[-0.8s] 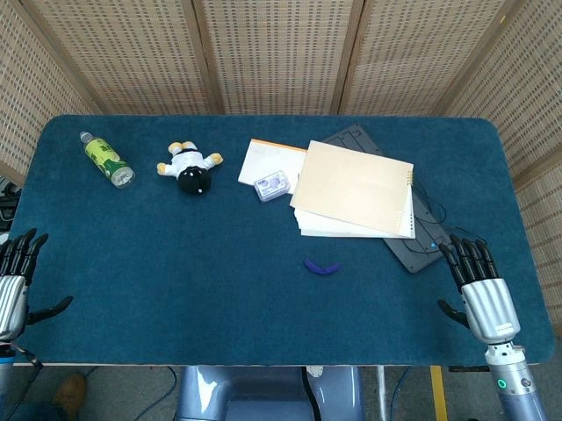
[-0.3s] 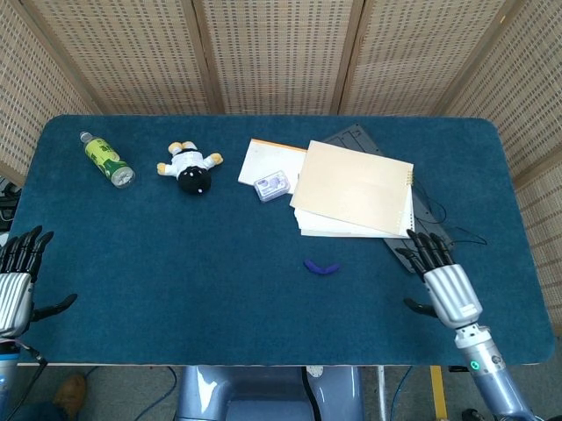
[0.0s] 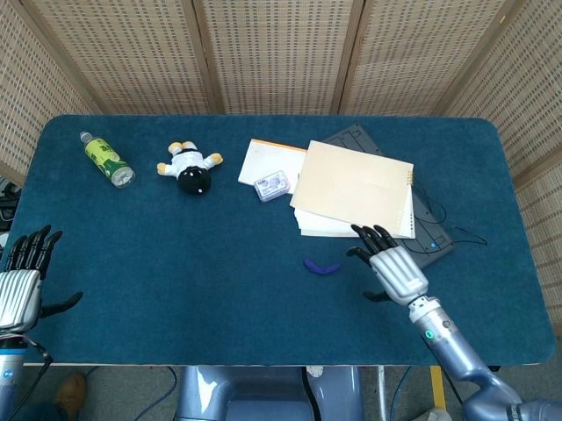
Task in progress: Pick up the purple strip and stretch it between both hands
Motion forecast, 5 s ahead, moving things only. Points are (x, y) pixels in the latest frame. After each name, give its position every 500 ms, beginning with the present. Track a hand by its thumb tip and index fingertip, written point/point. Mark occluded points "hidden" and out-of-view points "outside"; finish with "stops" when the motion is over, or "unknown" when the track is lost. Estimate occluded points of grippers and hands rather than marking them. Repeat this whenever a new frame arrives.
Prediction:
purple strip: (322, 268) (322, 268) (322, 268) (324, 270) (323, 270) (323, 270) (323, 270) (314, 270) (291, 261) (274, 248) (262, 238)
left robot hand: (82, 294)/(61, 232) (83, 292)/(64, 230) (83, 290)/(63, 228) (83, 289)/(64, 228) (84, 289)/(64, 228) (85, 290)/(65, 228) (85, 290)/(66, 228) (86, 288)/(67, 227) (106, 271)/(96, 209) (167, 256)/(169, 212) (228, 244)/(238, 221)
right robot hand: (364, 294)/(347, 253) (322, 278)/(313, 256) (318, 276)/(311, 260) (325, 277)/(319, 264) (329, 277)/(324, 267) (330, 276)/(325, 268) (328, 275)/(324, 268) (320, 275)/(316, 268) (298, 267)/(295, 260) (282, 254)/(279, 247) (271, 243)/(268, 236)

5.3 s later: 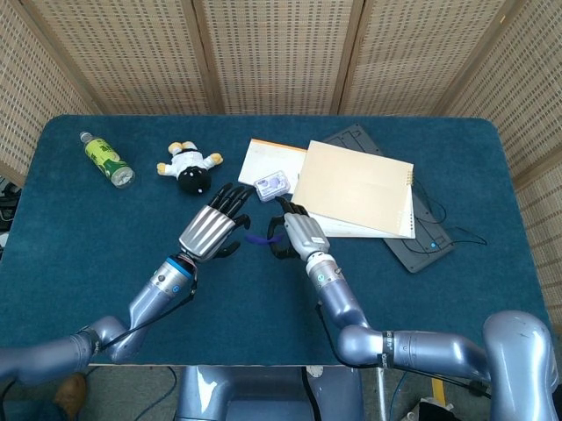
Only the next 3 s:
left robot hand: (239, 243)/(248, 226) (251, 249)/(258, 235) (253, 247)/(259, 238) (255, 247)/(260, 240) (255, 245)/(259, 240) (252, 242)/(256, 237) (241, 232)/(244, 227)
right robot hand: (271, 245)/(269, 238) (271, 247)/(269, 240) (272, 248)/(270, 241) (273, 250)/(271, 243) (274, 251)/(272, 244) (276, 250)/(274, 243) (283, 245)/(281, 238)

